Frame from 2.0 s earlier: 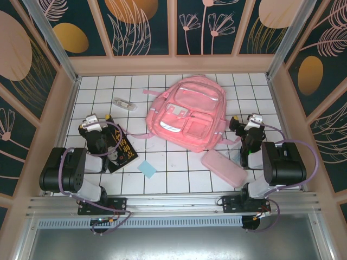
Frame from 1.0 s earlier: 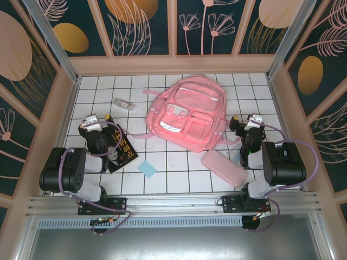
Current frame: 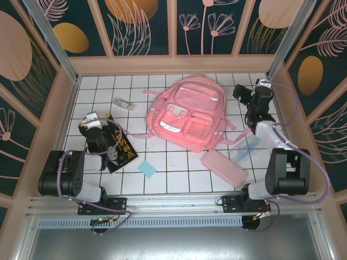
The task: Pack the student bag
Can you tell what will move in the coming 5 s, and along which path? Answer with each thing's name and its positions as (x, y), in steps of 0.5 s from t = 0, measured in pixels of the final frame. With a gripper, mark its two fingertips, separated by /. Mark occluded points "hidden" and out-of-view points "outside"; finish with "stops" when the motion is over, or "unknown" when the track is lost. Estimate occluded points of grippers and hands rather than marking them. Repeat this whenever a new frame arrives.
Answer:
pink backpack: (188, 113) (188, 113) (188, 110) (189, 107) (189, 105) (188, 105) (186, 104) (188, 103) (186, 102) (184, 101) (182, 97)
robot's left gripper: (87, 121)/(106, 115) (108, 108)/(123, 98) (139, 123)/(152, 115) (158, 128)/(170, 123) (155, 103)/(171, 97) (139, 85)/(155, 80) (145, 102)/(153, 99) (149, 115)/(163, 108) (159, 121)/(169, 114) (159, 122)/(169, 114) (157, 125)/(168, 120)
robot's right gripper: (241, 87)/(258, 94) (226, 92)/(240, 101) (209, 102)/(219, 109) (192, 70)/(202, 75) (198, 74)/(212, 79) (209, 109)/(222, 116) (213, 98)/(224, 106) (216, 85)/(229, 93) (204, 121)/(213, 133) (204, 122)/(208, 133) (202, 117)/(202, 117)

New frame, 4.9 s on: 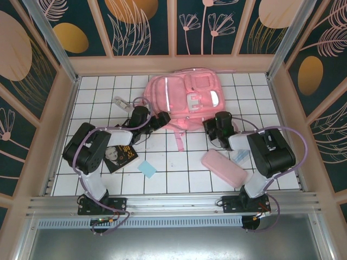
pink backpack: (183, 100) (177, 89) (177, 89) (175, 89) (175, 89) (176, 89) (178, 90) (183, 91) (187, 92) (185, 93) (184, 94)
robot's left gripper: (158, 124)/(169, 117) (163, 123)/(175, 122) (170, 120)/(181, 121) (172, 113)/(181, 114) (178, 112)/(178, 112) (175, 119)/(176, 119) (168, 122)/(168, 122) (180, 126)/(180, 126) (194, 121)/(194, 121) (187, 126)/(187, 126) (177, 130)/(178, 131)
robot's right gripper: (204, 123)/(204, 123) (198, 104)/(198, 104) (197, 104)/(197, 104) (194, 103)/(194, 103) (194, 103)/(194, 104) (199, 103)/(199, 103) (204, 101)/(204, 101) (200, 93)/(210, 104) (198, 102)/(204, 115) (193, 114)/(195, 119) (189, 117)/(190, 117)

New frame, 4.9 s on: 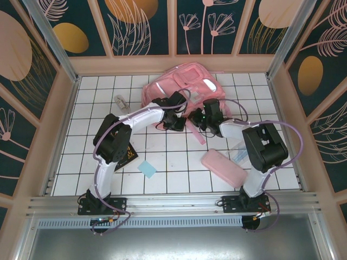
pink backpack: (184, 94) (186, 95) (189, 94) (189, 96) (191, 97) (193, 97) (192, 96) (178, 97) (162, 106) (162, 105) (164, 103)
small stapler in clear case: (121, 104) (121, 104) (121, 104) (121, 104) (121, 104) (121, 104) (121, 104) (119, 106) (110, 113) stops
robot's left gripper: (179, 129)/(180, 129) (166, 131)/(166, 131) (154, 126)/(155, 126) (172, 133)/(173, 133) (181, 133)/(182, 133) (180, 136)/(181, 136) (163, 127)/(164, 127) (182, 137)/(182, 137) (191, 138)/(191, 138) (188, 138)/(188, 138) (166, 138)/(167, 138)
robot's right gripper: (190, 117)/(190, 117) (190, 117)/(191, 117) (196, 111)/(197, 112) (202, 105)/(214, 112) (193, 114)/(202, 123) (193, 125)/(193, 125) (197, 120)/(198, 120) (205, 105)/(205, 105) (210, 102)/(218, 110) (196, 123)/(197, 123) (196, 117)/(196, 117)

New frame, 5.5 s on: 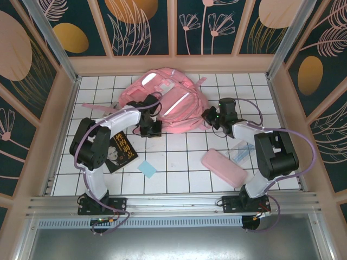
black book with yellow title: (116, 148) (116, 148) (116, 148) (116, 148) (116, 148) (118, 147) (129, 139) (133, 139) (134, 137) (135, 133) (137, 129)
robot's left gripper: (157, 136)/(158, 136) (144, 125)/(145, 125) (131, 128)/(145, 126) (116, 127)/(133, 119) (98, 157)/(113, 144) (105, 156)/(114, 145) (120, 147)/(128, 139) (121, 147)/(129, 138) (121, 147)/(130, 138) (120, 147)/(130, 137) (121, 143)/(132, 133)
robot's right gripper: (204, 114)/(204, 115) (203, 111)/(203, 111) (204, 107)/(208, 112) (179, 109)/(188, 112) (145, 134)/(154, 133) (139, 135)/(147, 134) (138, 132)/(144, 132) (141, 134)/(146, 133) (139, 133)/(145, 133) (142, 133)/(142, 133) (146, 124)/(146, 124)

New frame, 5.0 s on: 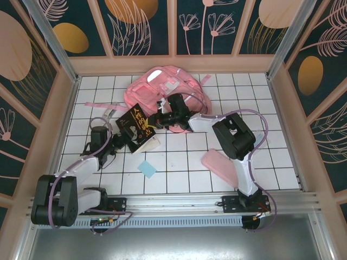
black book with yellow title: (137, 129) (137, 127) (138, 125) (122, 106) (119, 94) (125, 91) (134, 92) (150, 93) (197, 93) (234, 94) (233, 95)
robot's left gripper: (121, 143)/(132, 133) (127, 136)/(133, 127) (129, 129)/(129, 129) (114, 109)/(114, 107) (113, 101)/(113, 99) (117, 100)/(117, 99) (117, 100)/(117, 99) (125, 101)/(130, 91) (167, 90)/(178, 88) (187, 106)/(198, 110) (180, 109)/(191, 114)
robot's right gripper: (146, 124)/(146, 124) (147, 122)/(147, 122) (149, 121)/(149, 121) (149, 113)/(159, 121) (138, 108)/(144, 120) (136, 100)/(137, 113) (135, 102)/(135, 103) (160, 94)/(161, 96) (213, 87)/(214, 89) (235, 102)/(236, 103) (234, 102)/(236, 104)

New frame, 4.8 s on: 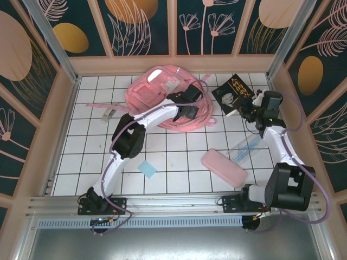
pink backpack: (170, 99) (170, 99) (170, 98) (171, 98) (173, 99) (175, 100) (177, 100) (181, 100) stops
black book with yellow title: (233, 95) (233, 94) (236, 93) (216, 99) hidden hidden hidden hidden hidden hidden hidden
robot's left gripper: (181, 108)/(192, 112) (184, 112)/(188, 113) (183, 102)/(184, 102) (181, 84)/(181, 84) (186, 87)/(186, 87) (186, 87)/(187, 87) (187, 83)/(188, 83) (179, 95)/(189, 90) (161, 119)/(170, 112) (157, 123)/(163, 116) (160, 124)/(166, 115)
robot's right gripper: (234, 102)/(235, 104) (234, 103)/(236, 104) (238, 100)/(239, 102) (222, 108)/(224, 110) (194, 106)/(195, 108) (183, 98)/(186, 103) (211, 93)/(223, 103) (228, 90)/(240, 101) (208, 100)/(222, 108) (202, 102)/(216, 110) (198, 104)/(212, 111)

